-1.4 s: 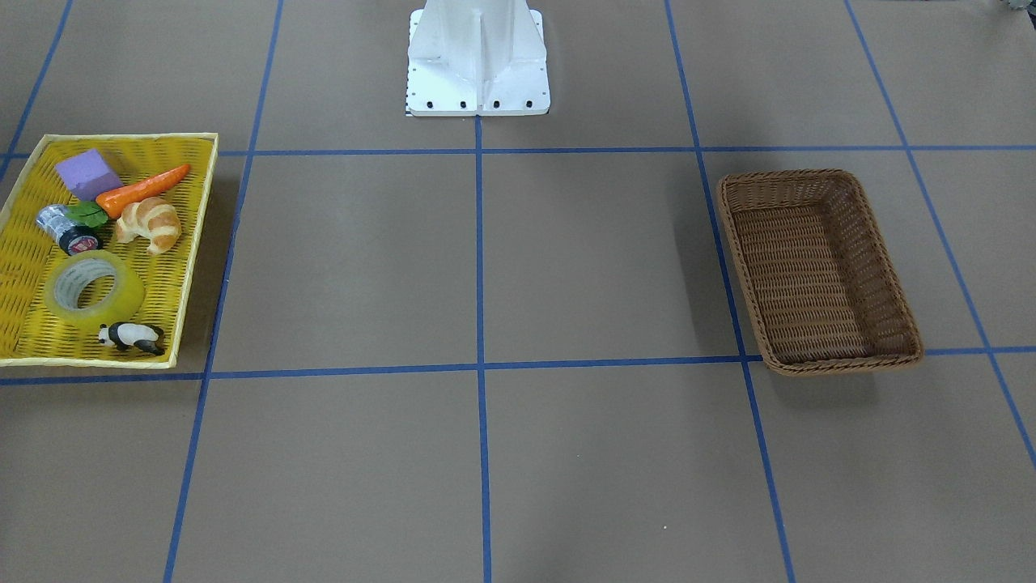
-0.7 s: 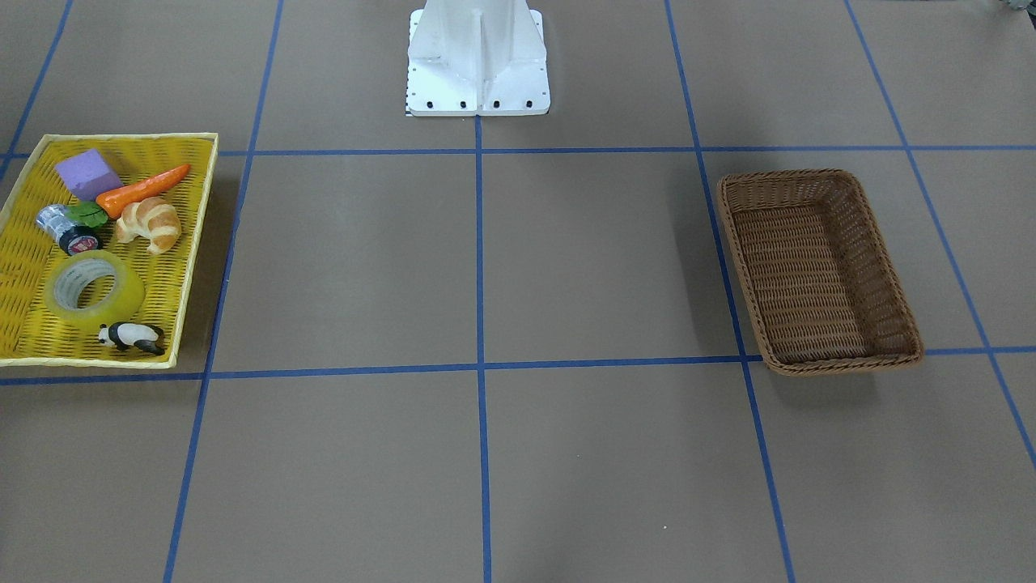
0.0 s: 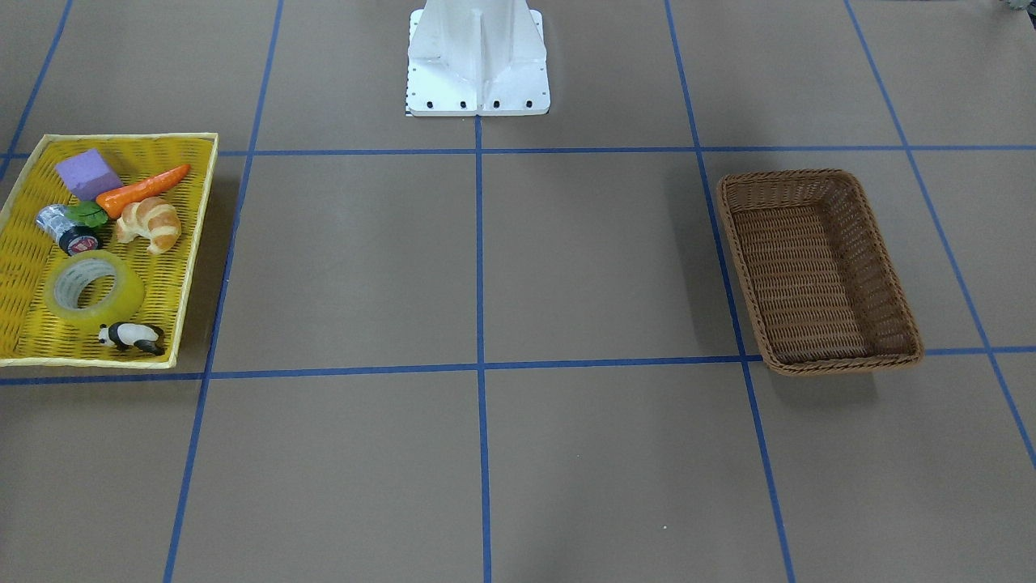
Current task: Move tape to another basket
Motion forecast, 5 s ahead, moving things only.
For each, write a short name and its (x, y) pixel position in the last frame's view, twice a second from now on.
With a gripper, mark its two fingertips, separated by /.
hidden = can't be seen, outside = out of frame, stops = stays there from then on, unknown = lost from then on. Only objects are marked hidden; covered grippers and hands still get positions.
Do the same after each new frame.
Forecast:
yellow tape roll: (94, 288) (94, 288) (94, 288) (94, 288) (94, 288) (94, 288) (94, 288) (95, 289) (98, 291) (101, 292) (115, 283)
robot's right gripper: outside outside outside outside outside (36, 286)/outside (66, 284)/(4, 315) (83, 285)/(24, 316) (83, 290)/(30, 318) (74, 304)/(60, 312) (66, 293)/(53, 302)

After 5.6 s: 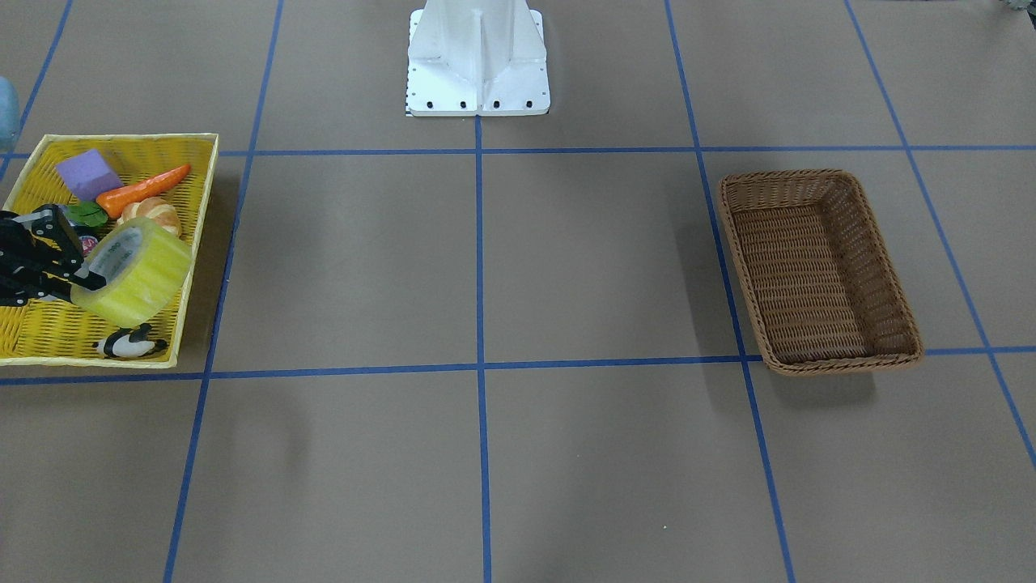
yellow tape roll: (133, 272) (226, 228) (319, 185) (399, 129) (461, 57) (486, 30) (494, 25) (502, 19) (503, 19) (527, 33) (553, 48)
robot's left gripper: outside outside/(1001, 249) (841, 234)/(815, 220) (691, 158)/(679, 134) (602, 68)/(611, 27) (557, 28)/outside (517, 9)/outside outside outside outside outside
robot's right gripper: (102, 287)/(88, 298) (213, 288)/(200, 296) (321, 223)/(311, 231) (379, 150)/(372, 160) (455, 62)/(450, 75) (475, 24)/(471, 38) (484, 21)/(479, 34) (490, 20)/(485, 32) (492, 21)/(486, 35) (493, 7)/(477, 52) (473, 21)/(457, 69)

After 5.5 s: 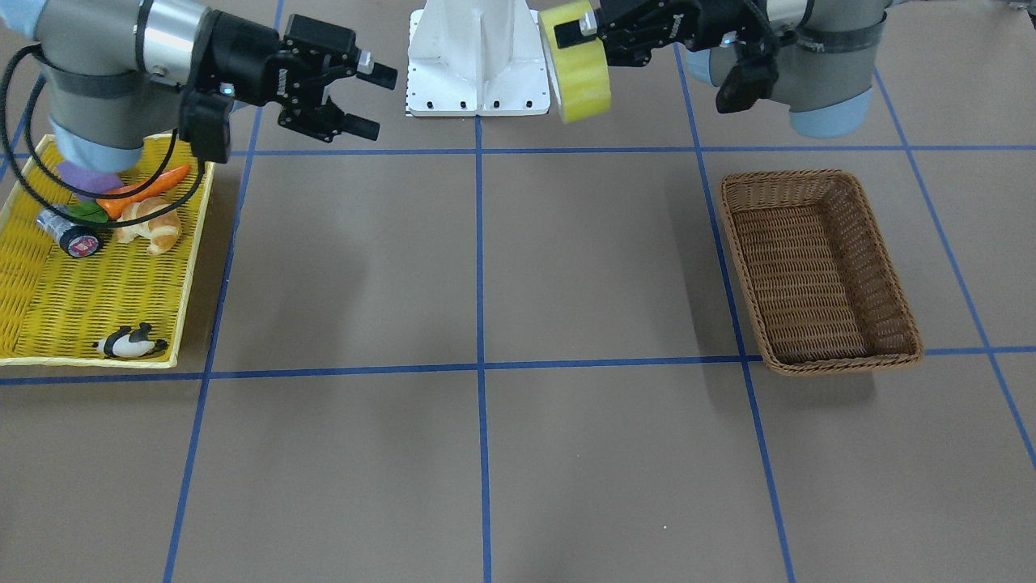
yellow tape roll: (576, 62) (687, 155) (777, 229) (811, 249) (846, 270) (814, 281) (813, 284) stops
robot's left gripper: (556, 53)/(555, 42) (657, 168)/(652, 160) (755, 236)/(746, 232) (798, 263)/(785, 261) (814, 269)/(800, 269) (793, 281)/(779, 281) (840, 293)/(786, 291) (956, 286)/(888, 279) outside outside outside
robot's right gripper: (396, 87)/(379, 134) (274, 224)/(245, 264) (144, 333)/(81, 361) (30, 361)/outside outside outside outside outside outside outside outside

